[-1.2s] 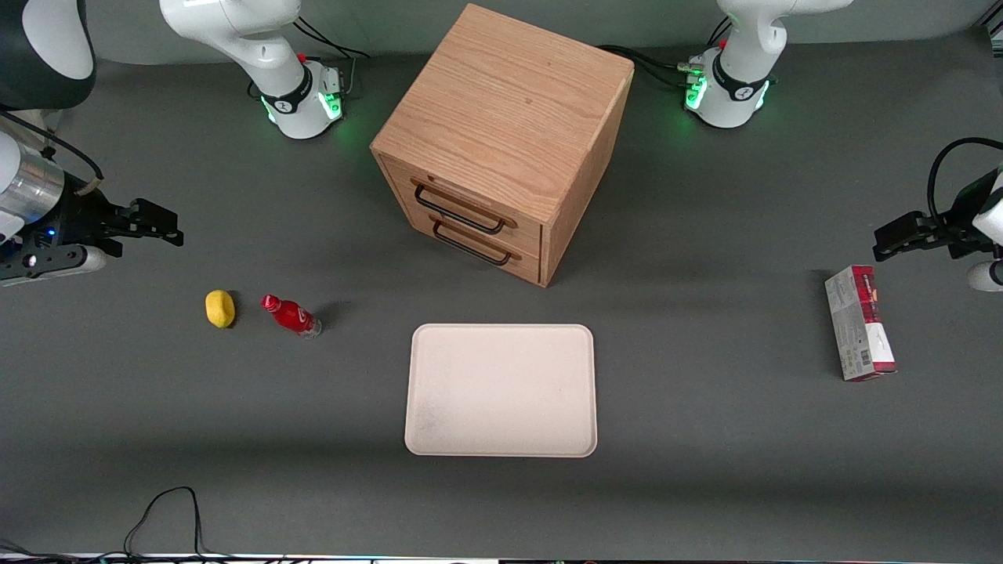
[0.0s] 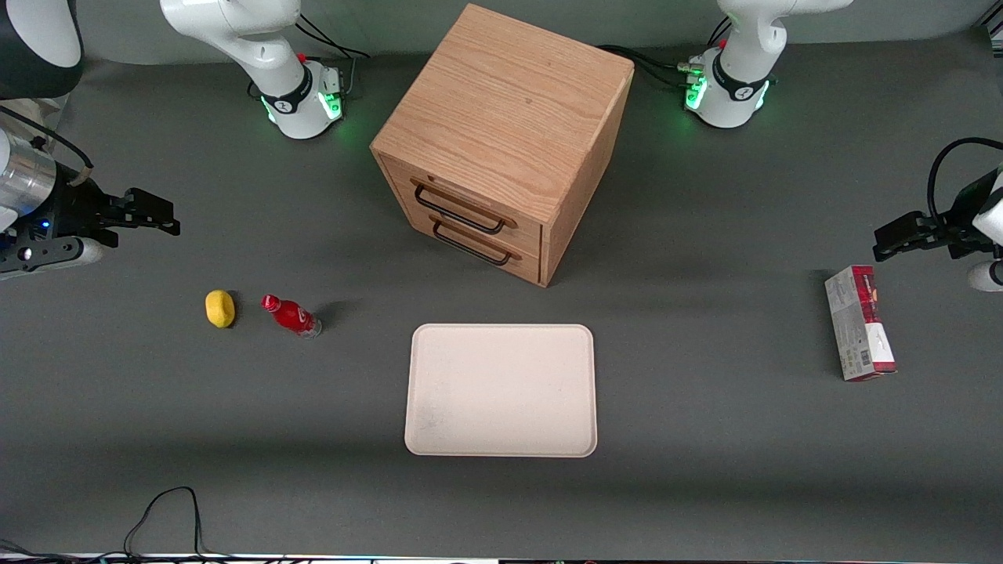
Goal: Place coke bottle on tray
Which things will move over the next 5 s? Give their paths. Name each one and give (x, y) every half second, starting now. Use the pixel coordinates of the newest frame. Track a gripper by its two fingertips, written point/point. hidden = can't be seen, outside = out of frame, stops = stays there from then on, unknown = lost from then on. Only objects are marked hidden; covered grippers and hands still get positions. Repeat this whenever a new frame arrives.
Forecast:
red coke bottle: (291, 316) (291, 316) (291, 316) (291, 316) (291, 316) (291, 316) (291, 316) (283, 310) (247, 285) (211, 260) (263, 315)
gripper: (121, 241)/(177, 231) (153, 249)/(213, 234) (168, 262)/(228, 251) (194, 300)/(248, 291) (241, 320)/(287, 312) (246, 307)/(291, 298) (257, 303)/(285, 298) (264, 302)/(279, 300) (230, 281)/(247, 278) (167, 239)/(187, 235) (218, 287)/(237, 285)

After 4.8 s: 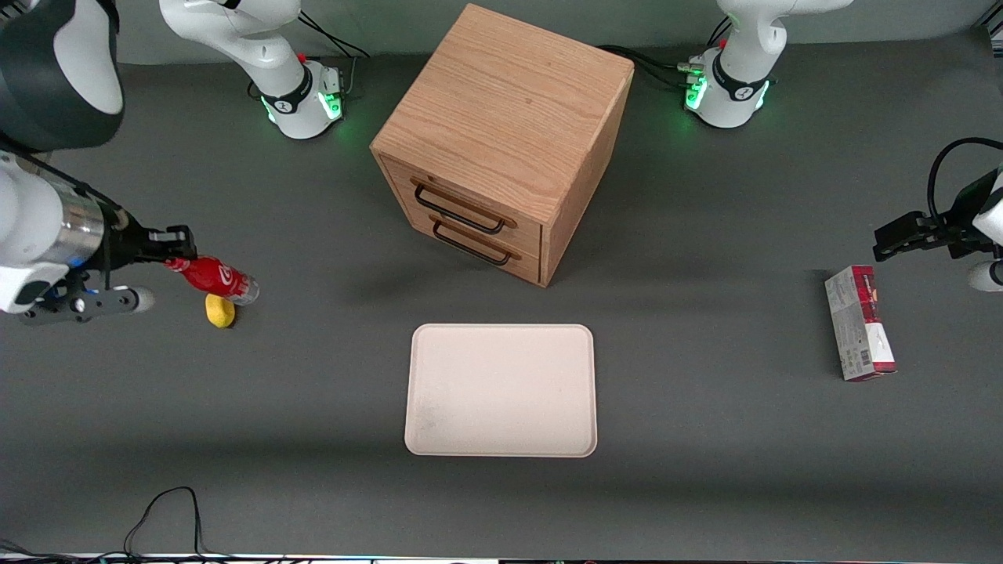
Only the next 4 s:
red coke bottle: (216, 279) (327, 364) (395, 409) (409, 422) (425, 414) stops
gripper: (176, 259)/(196, 256) (300, 348)/(317, 348) (375, 386)/(391, 389) (389, 398)/(404, 402) (407, 391)/(422, 395) (404, 389)/(427, 395) (390, 386)/(435, 397) (361, 369)/(409, 378) (214, 328)/(269, 322)

